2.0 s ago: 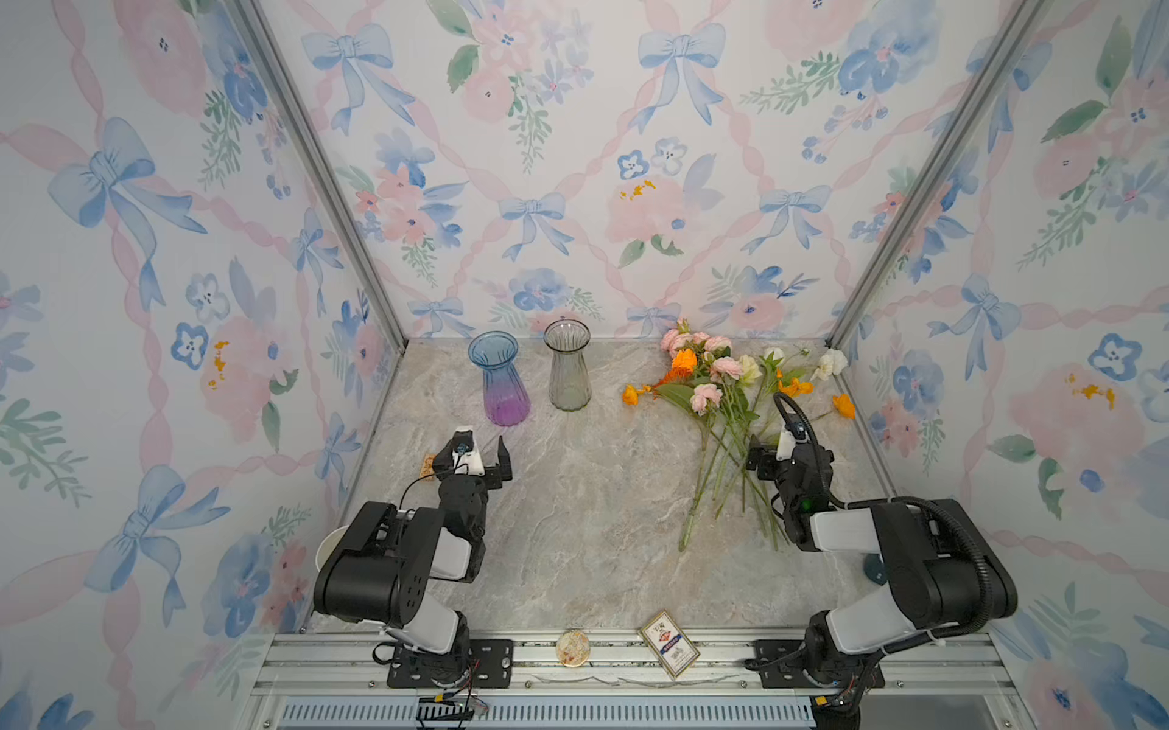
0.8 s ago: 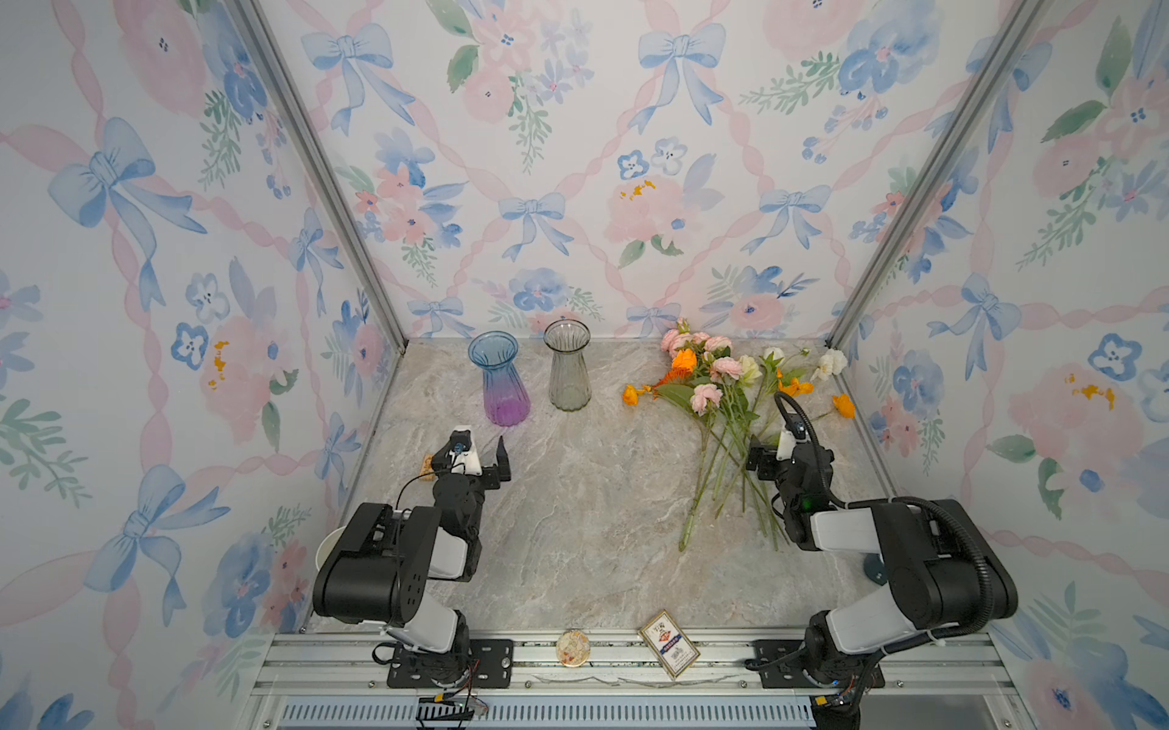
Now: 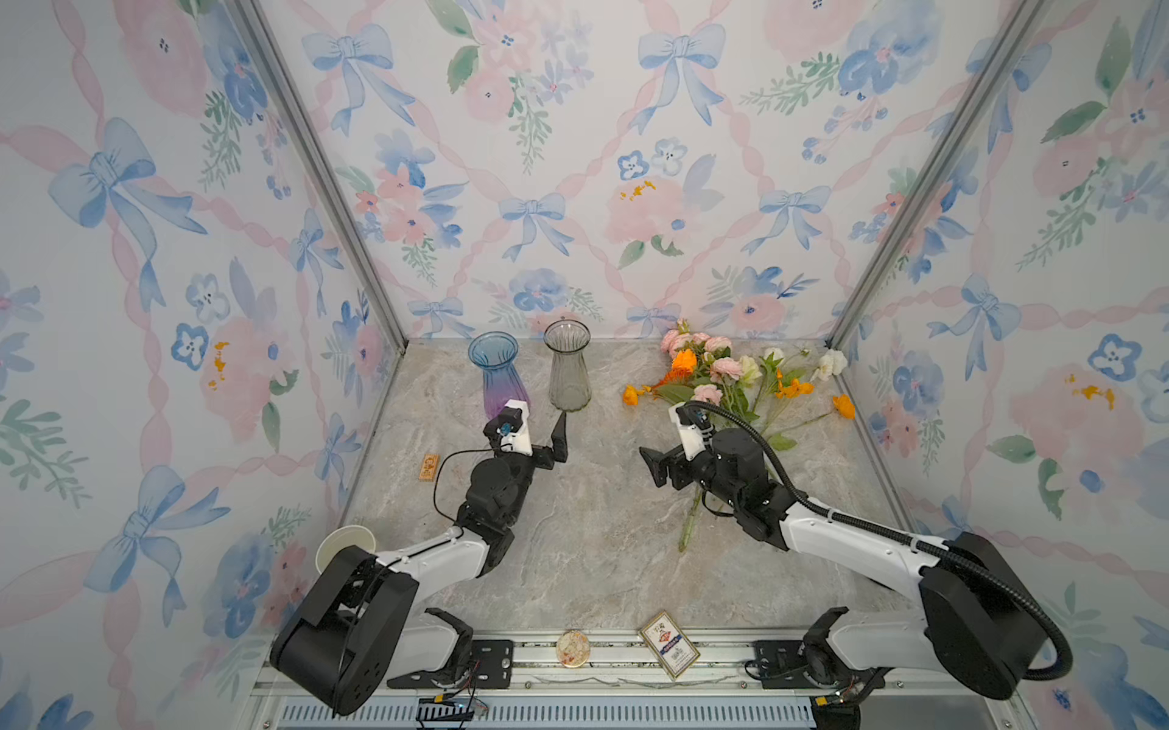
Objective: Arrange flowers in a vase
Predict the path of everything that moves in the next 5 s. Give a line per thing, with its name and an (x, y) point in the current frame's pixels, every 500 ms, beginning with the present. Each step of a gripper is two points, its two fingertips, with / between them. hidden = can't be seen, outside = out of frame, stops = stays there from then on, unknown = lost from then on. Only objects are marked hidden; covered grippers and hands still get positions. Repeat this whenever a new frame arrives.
clear grey glass vase: (568, 367) (568, 367) (568, 367) (568, 367) (568, 366) (569, 366) (573, 376) (581, 412) (589, 453) (603, 478) (612, 487)
robot's left gripper: (515, 405)/(563, 413) (554, 368)/(599, 375) (554, 360)/(597, 362) (551, 354)/(594, 353) (554, 345)/(591, 344) (557, 342)/(584, 342) (562, 348)/(589, 352) (575, 389)/(604, 397) (575, 433)/(607, 444) (597, 454)/(626, 468) (604, 459)/(635, 477)
robot's right gripper: (643, 446)/(681, 425) (626, 462)/(659, 435) (624, 456)/(656, 431) (612, 464)/(644, 438) (611, 466)/(644, 439) (610, 466)/(642, 439) (609, 468)/(641, 441) (629, 445)/(665, 424) (657, 447)/(696, 431) (696, 478)/(738, 468) (704, 491)/(746, 483)

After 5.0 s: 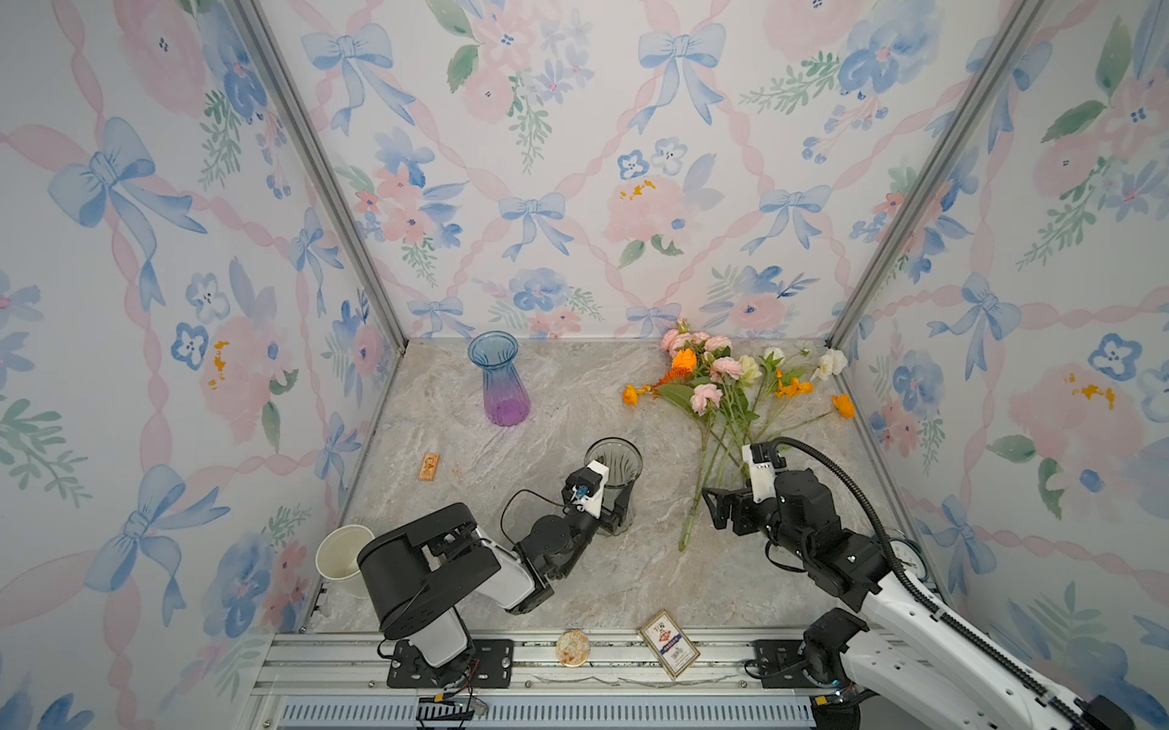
orange poppy stem: (711, 423) (711, 423) (711, 423) (711, 423) (711, 423) (711, 423) (711, 423) (708, 423) (701, 420) (691, 416) (705, 386)
leafy pink rose stem: (709, 391) (709, 391) (709, 391) (709, 391) (709, 391) (709, 391) (709, 391) (709, 391) (701, 393) (683, 399) (694, 396)
robot's left gripper: (604, 459)/(635, 477) (595, 464)/(638, 493) (575, 478)/(618, 505) (533, 480)/(575, 491) (605, 377)/(661, 417) (644, 411)/(671, 463) (614, 409)/(639, 462) stops
robot's right gripper: (704, 491)/(746, 483) (702, 492)/(743, 486) (698, 485)/(738, 482) (693, 470)/(733, 470) (694, 462)/(734, 462) (691, 473)/(725, 474) (686, 466)/(714, 467) (684, 461)/(701, 462) (685, 460)/(695, 461) (691, 446)/(693, 446) (728, 414)/(729, 414)

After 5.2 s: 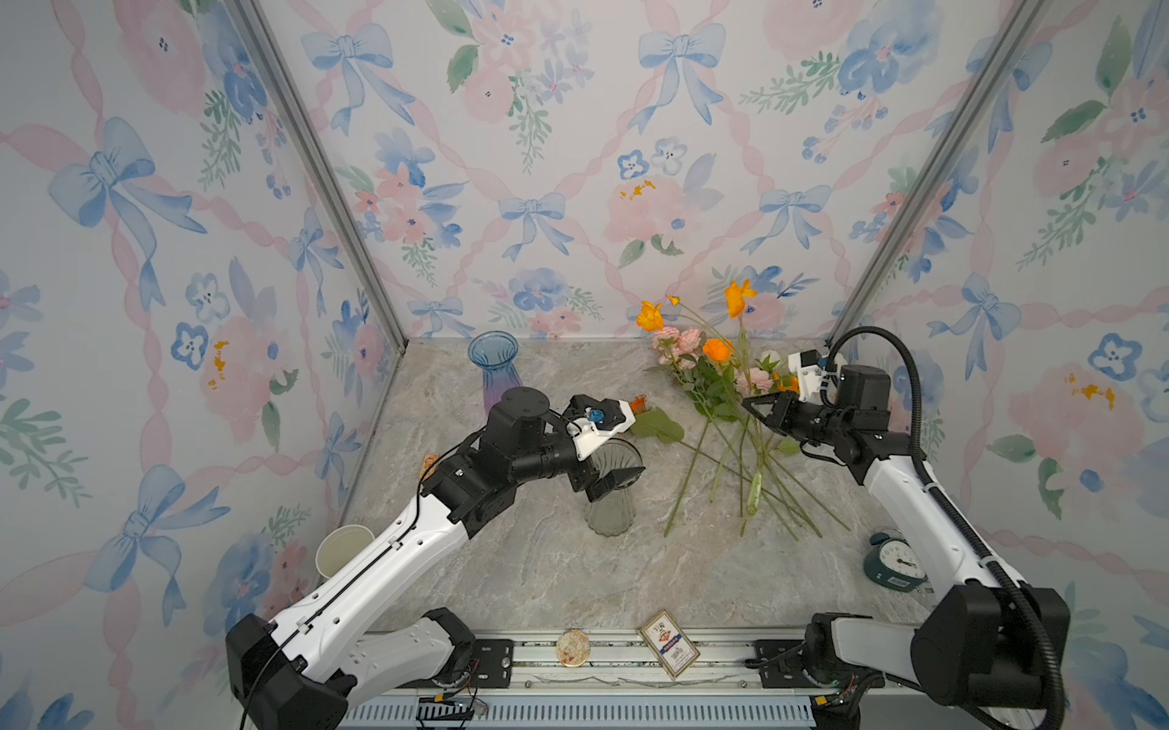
orange poppy stem: (718, 367) (683, 345) (632, 276) (579, 286) (541, 347) (541, 374) (546, 390) (550, 403) stops
robot's left gripper: (618, 413)/(641, 468) (606, 410)/(630, 465) (583, 409)/(608, 464) (574, 435)/(600, 488) (561, 439)/(591, 492) (562, 438)/(592, 491) (567, 441)/(595, 494) (620, 445)/(638, 505) (671, 437)/(689, 492) (671, 450)/(691, 506) (671, 449)/(690, 504)
robot's right gripper: (743, 403)/(744, 404) (712, 389)/(713, 390) (668, 350)/(669, 349) (623, 351)/(625, 350) (586, 407)/(588, 405) (588, 429)/(594, 424) (589, 435)/(615, 415) (688, 422)/(734, 418) (744, 454)/(773, 456) (722, 439)/(740, 439) (715, 436)/(730, 434)

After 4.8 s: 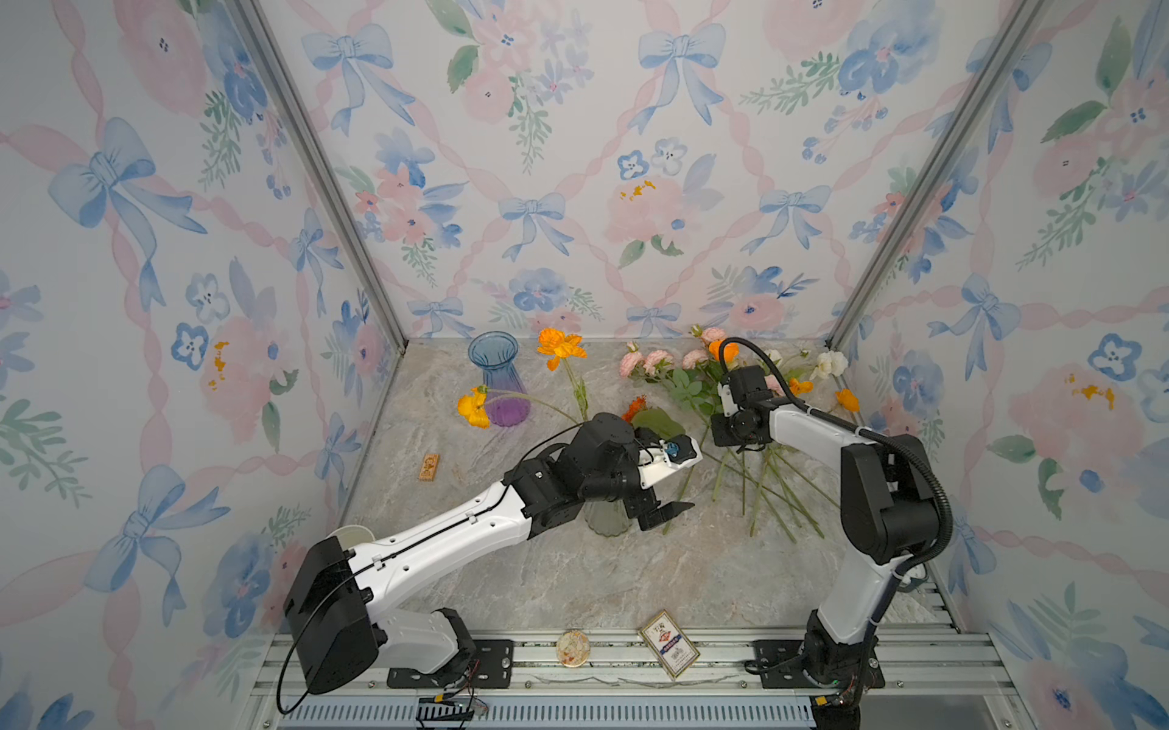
orange poppy stem: (548, 405) (548, 405) (548, 405) (548, 405) (548, 405) (548, 406) (550, 410) (594, 396) (650, 405) stops
leafy pink rose stem: (687, 401) (693, 399) (696, 387) (693, 329) (705, 252) (722, 192) (697, 214) (659, 257) (600, 314) (571, 339) (566, 349)
robot's left gripper: (671, 449)/(690, 504) (671, 449)/(690, 504) (671, 449)/(690, 504) (669, 448)/(688, 504) (615, 407)/(638, 466) (610, 407)/(632, 465) (611, 408)/(632, 466) (611, 409)/(632, 467) (596, 400)/(620, 457) (578, 431)/(604, 487) (579, 438)/(605, 491)
robot's right gripper: (716, 434)/(731, 433) (716, 443)/(728, 441) (718, 440)/(721, 439) (709, 397)/(711, 397) (697, 358)/(699, 358) (683, 329)/(685, 328) (647, 346)/(650, 345) (636, 366)/(638, 365) (605, 417)/(607, 415) (589, 437)/(595, 432) (584, 455)/(603, 436)

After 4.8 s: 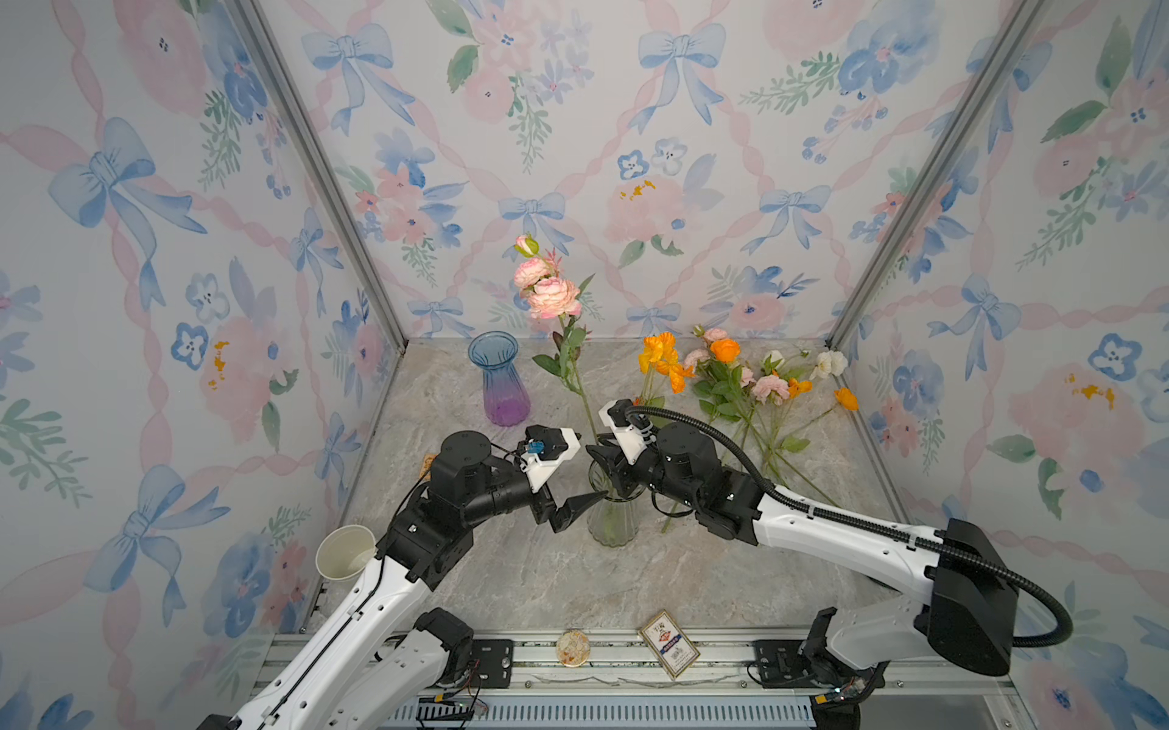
pink peony stem: (762, 422) (762, 422) (762, 422) (762, 422) (762, 422) (762, 422) (766, 419) (771, 405) (775, 379) (793, 338) (809, 307)
robot's left gripper: (579, 437)/(605, 491) (579, 438)/(605, 491) (620, 444)/(640, 508) (683, 454)/(699, 515) (680, 468)/(696, 530) (683, 474)/(698, 537) (682, 473)/(697, 535) (682, 472)/(697, 534) (678, 469)/(694, 532) (666, 459)/(684, 526) (619, 453)/(648, 521)
robot's right gripper: (586, 449)/(597, 438) (590, 454)/(621, 422) (692, 437)/(726, 425) (779, 446)/(795, 450) (774, 452)/(782, 453) (771, 464)/(779, 465) (772, 463)/(775, 464) (771, 451)/(773, 451) (779, 426)/(781, 427) (786, 389)/(788, 389) (764, 393)/(766, 393)

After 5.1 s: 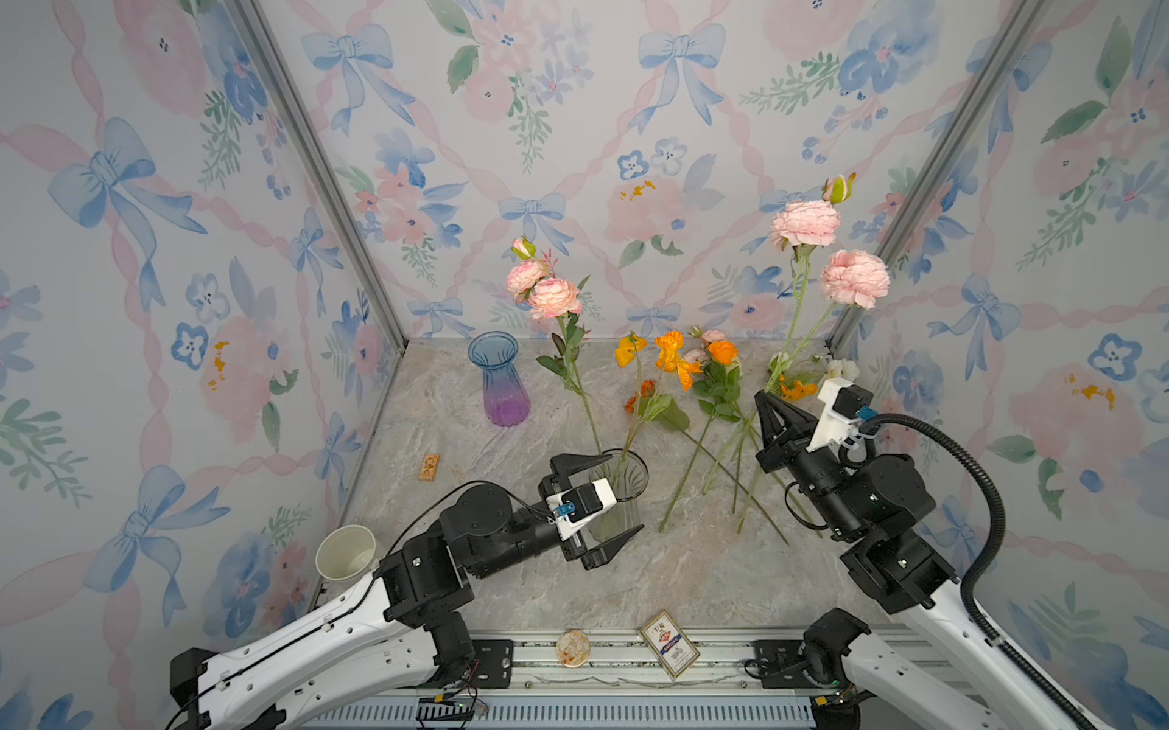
pink peony stem: (809, 307) (719, 327) (656, 347) (615, 379) (571, 410) (560, 431) (562, 450) stops
robot's left gripper: (612, 457)/(642, 523) (587, 461)/(622, 519) (582, 456)/(618, 512) (579, 454)/(616, 510) (563, 467)/(601, 519) (566, 480)/(603, 528) (576, 484)/(611, 532) (599, 503)/(625, 557) (621, 482)/(650, 541) (688, 447)/(709, 510) (678, 468)/(694, 527)
robot's right gripper: (757, 393)/(759, 393) (683, 405)/(684, 404) (633, 430)/(635, 428) (618, 453)/(620, 451) (599, 470)/(601, 468) (594, 476)/(598, 470) (598, 477)/(609, 459) (636, 465)/(669, 430) (719, 437)/(765, 429) (767, 448)/(796, 456) (764, 427)/(778, 428)

